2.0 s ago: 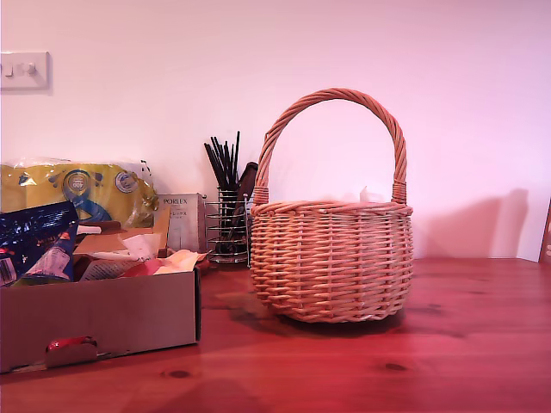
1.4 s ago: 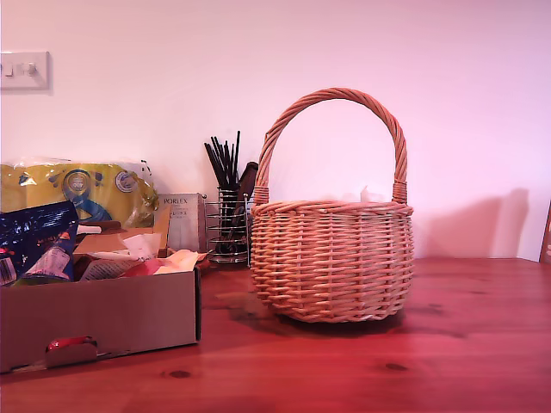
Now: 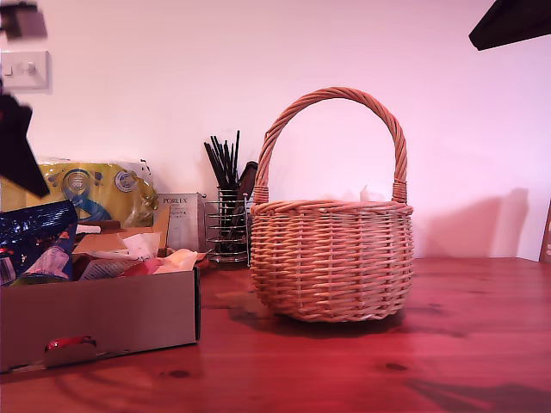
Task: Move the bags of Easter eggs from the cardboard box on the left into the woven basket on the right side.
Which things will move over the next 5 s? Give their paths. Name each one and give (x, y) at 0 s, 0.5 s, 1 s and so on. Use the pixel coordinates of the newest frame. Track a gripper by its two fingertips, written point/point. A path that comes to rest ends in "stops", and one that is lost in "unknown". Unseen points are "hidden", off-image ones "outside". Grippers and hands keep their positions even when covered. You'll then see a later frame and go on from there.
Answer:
blue chocolate egg bag: (34, 250) (36, 249) (45, 247) (74, 254) (83, 251) (90, 254) (104, 256) (115, 244) (146, 196) (210, 124) (274, 52)
white, brown and green egg bag: (67, 262) (69, 262) (77, 263) (90, 268) hidden hidden (85, 274) (90, 274) stops
pale pink egg bag: (119, 270) (121, 270) (129, 271) (145, 273) (148, 274) (148, 274) (150, 274) stops
red Maltesers bag: (158, 278) (159, 278) (181, 277) (205, 275) (211, 275) stops
cardboard box: (88, 298) (89, 298) (103, 301) (121, 303) (126, 304) (126, 304) (128, 305) (133, 306) stops
woven basket: (331, 234) (331, 234) (331, 234) (335, 233) (338, 233) stops
left gripper: (45, 196)/(47, 191) (40, 256)/(43, 250) (47, 265)/(50, 257) (77, 264)/(81, 256) (139, 208)/(141, 202) (127, 290)/(119, 277) (143, 297)/(133, 285) (148, 270)/(144, 264) (170, 203)/(168, 197) (231, 126)/(228, 121) (291, 49)/(288, 44)
right gripper: (479, 50)/(470, 37) (468, 45)/(459, 31) (469, 46)/(460, 32) (469, 46)/(460, 32) (469, 46)/(460, 32) (471, 48)/(461, 34) stops

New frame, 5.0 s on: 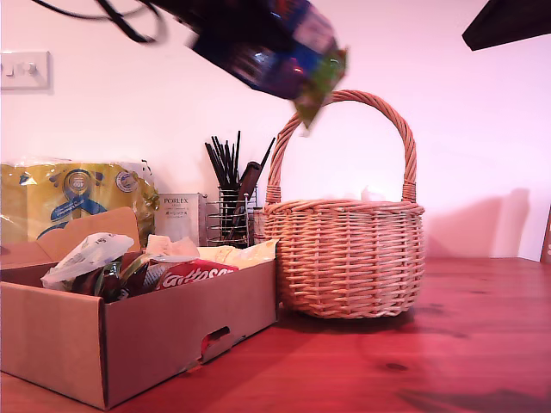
blue chocolate egg bag: (274, 52) (318, 122) (333, 149) hidden hidden hidden hidden hidden hidden hidden hidden
white, brown and green egg bag: (90, 274) (90, 274) (90, 274) (90, 274) (90, 274) (90, 274) (90, 274) (90, 275) (89, 277) (86, 272) (83, 188)
left gripper: (291, 49)/(288, 44) (333, 131)/(331, 125) (346, 160)/(344, 154) (359, 155)/(325, 146) (324, 91)/(308, 88) (187, 144)/(183, 138) (105, 169)/(99, 163) (96, 231)/(77, 224) (105, 303)/(69, 294) (85, 298)/(75, 293) (97, 185)/(90, 182)
right gripper: (472, 50)/(462, 36) (472, 50)/(462, 36) (472, 50)/(462, 36) (472, 50)/(462, 36) (472, 50)/(462, 36) (472, 50)/(462, 36) (437, 43)/(428, 27) (430, 41)/(421, 24) stops

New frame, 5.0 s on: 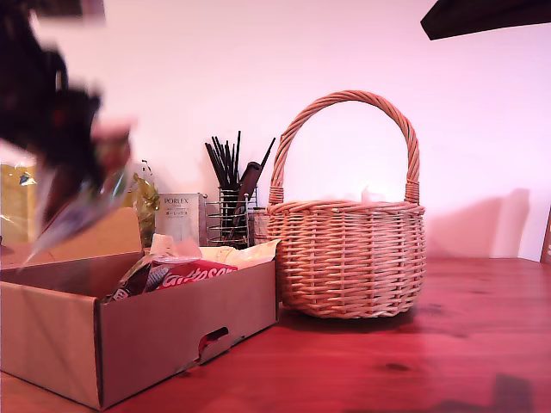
white, brown and green egg bag: (83, 188) (184, 168) (285, 149) (349, 147) (355, 166) (350, 162) (366, 163) (365, 187) (365, 211) hidden hidden
left gripper: (97, 185)/(90, 182) (198, 165)/(191, 162) (299, 146)/(293, 143) (364, 147)/(359, 144) (370, 173)/(365, 169) (358, 175)/(355, 169) (370, 176)/(367, 166) (367, 187)/(357, 165) (361, 197)/(350, 171) (309, 200)/(302, 179) (229, 199)/(226, 185)
right gripper: (430, 40)/(421, 23) (435, 38)/(425, 22) (439, 37)/(429, 20) (442, 37)/(432, 19) (442, 38)/(432, 21) (441, 37)/(432, 20) (438, 33)/(429, 16) (437, 32)/(427, 14) (437, 31)/(427, 14) (437, 34)/(427, 17) (438, 39)/(428, 23)

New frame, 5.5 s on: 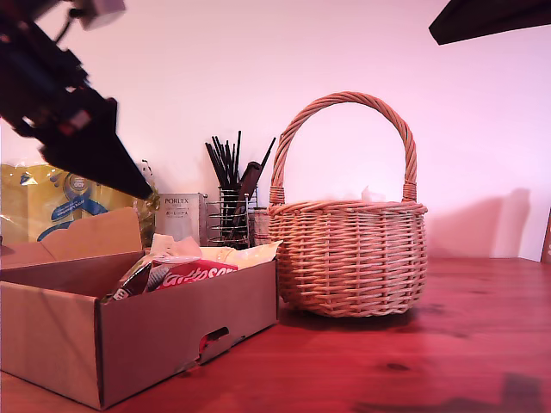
pale pink egg bag: (153, 275) (153, 275) (155, 278) (148, 277) (142, 276) (151, 211) (230, 128) (329, 108) (355, 137) (339, 152) (333, 159)
left gripper: (148, 198)/(150, 191) (164, 257)/(167, 251) (170, 297)/(159, 288) (163, 289)/(157, 281) (155, 282)/(155, 275) (166, 209)/(167, 202) (243, 126)/(245, 120) (340, 108)/(341, 101) (365, 136)/(364, 130) (347, 153)/(347, 146) (340, 147)/(337, 141)
right gripper: (439, 45)/(429, 28) (439, 45)/(429, 28) (439, 45)/(429, 28) (439, 45)/(429, 28) (439, 45)/(429, 28) (439, 44)/(429, 28) (448, 37)/(438, 20) (463, 25)/(453, 8) (463, 23)/(453, 6) stops

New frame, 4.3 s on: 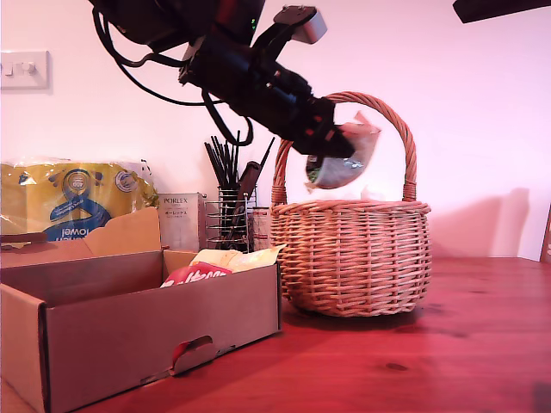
pale pink egg bag: (343, 155) (333, 148) (338, 196) (339, 208) stops
red Maltesers bag: (214, 281) (214, 281) (214, 281) (214, 281) (214, 281) (214, 281) (214, 281) (214, 281) (214, 283) (213, 290) (209, 296)
left gripper: (351, 156)/(351, 149) (341, 149)/(341, 142) (346, 149)/(332, 142) (343, 178)/(337, 173) (284, 160)/(284, 155) (212, 137)/(216, 131) (159, 159)/(164, 153) (171, 225)/(174, 219) (182, 278)/(182, 269) (188, 303)/(186, 290) (189, 304)/(187, 294)
right gripper: (463, 23)/(453, 6) (462, 21)/(451, 4) (461, 20)/(451, 3) (461, 20)/(451, 3) (468, 45)/(458, 29) (476, 69)/(465, 56) (477, 69)/(467, 56) (477, 68)/(466, 55) (476, 67)/(465, 54) (473, 63)/(462, 51) (471, 62)/(461, 49)

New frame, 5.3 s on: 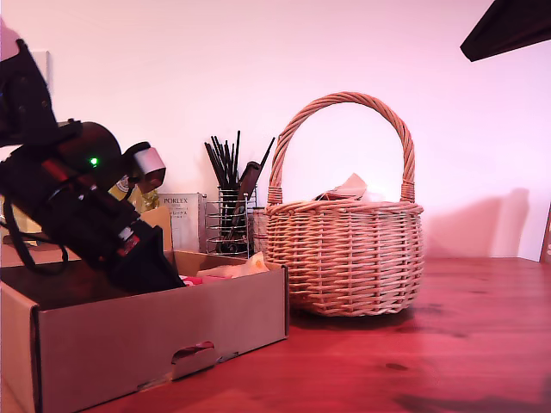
red Maltesers bag: (205, 298) (192, 224) (276, 133) (322, 130) (337, 151) (341, 172) (347, 190) (357, 192) stops
left gripper: (191, 298)/(190, 292) (190, 220)/(190, 214) (268, 131)/(267, 126) (313, 129)/(308, 126) (328, 151)/(320, 149) (331, 174)/(322, 171) (337, 191)/(320, 189) (345, 181)/(311, 180) (337, 165)/(309, 164) (282, 142)/(261, 139) (172, 92)/(169, 86)
right gripper: (471, 61)/(461, 48) (471, 60)/(461, 47) (471, 60)/(461, 47) (478, 46)/(468, 32) (484, 32)/(474, 19) (487, 22)/(478, 8) (490, 13)/(481, 0) (490, 13)/(481, 0) (491, 14)/(482, 1) (492, 16)/(482, 2) outside

